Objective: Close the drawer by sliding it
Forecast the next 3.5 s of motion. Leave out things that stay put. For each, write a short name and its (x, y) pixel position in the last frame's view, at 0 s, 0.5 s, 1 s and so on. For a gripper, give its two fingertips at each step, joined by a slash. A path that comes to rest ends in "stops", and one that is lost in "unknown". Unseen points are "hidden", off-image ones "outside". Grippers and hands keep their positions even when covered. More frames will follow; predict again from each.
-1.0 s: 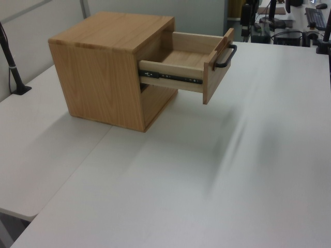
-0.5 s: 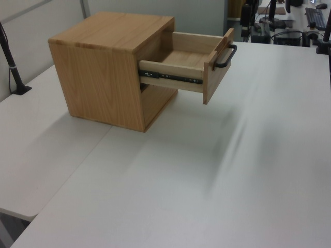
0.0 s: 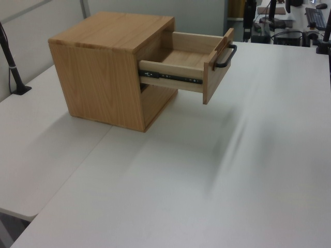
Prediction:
wooden drawer with black handle: (186, 65) (186, 65) (178, 63) (152, 60) (129, 56) stops
gripper: (249, 28)/(247, 38) (248, 45)/(250, 54) (225, 63)/(225, 64) (198, 61)/(198, 61) (170, 56)/(170, 56) (174, 54)/(170, 55) (227, 42)/(210, 53) (255, 39)/(239, 50)

